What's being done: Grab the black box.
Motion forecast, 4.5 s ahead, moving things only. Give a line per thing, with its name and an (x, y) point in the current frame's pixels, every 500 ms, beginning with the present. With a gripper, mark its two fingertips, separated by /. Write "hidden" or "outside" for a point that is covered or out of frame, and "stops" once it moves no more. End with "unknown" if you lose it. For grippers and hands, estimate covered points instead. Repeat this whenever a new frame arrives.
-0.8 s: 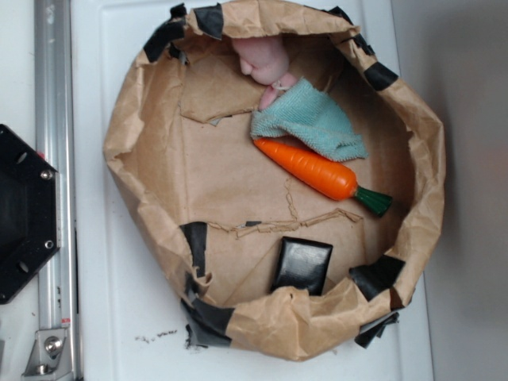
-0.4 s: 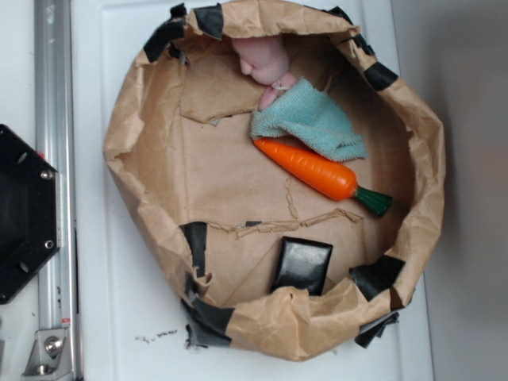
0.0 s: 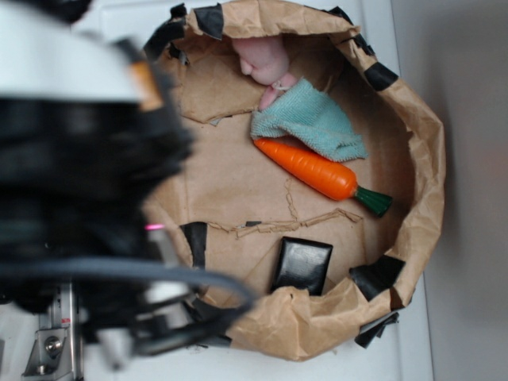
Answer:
robot gripper: (139, 163)/(83, 218) (277, 151)/(214, 206) (274, 155)/(210, 206) (299, 155)/(240, 199) (307, 175)/(251, 213) (304, 219)/(249, 256) (337, 238)/(286, 278) (318, 241)/(276, 275) (282, 210)/(239, 245) (311, 111)/(261, 147)

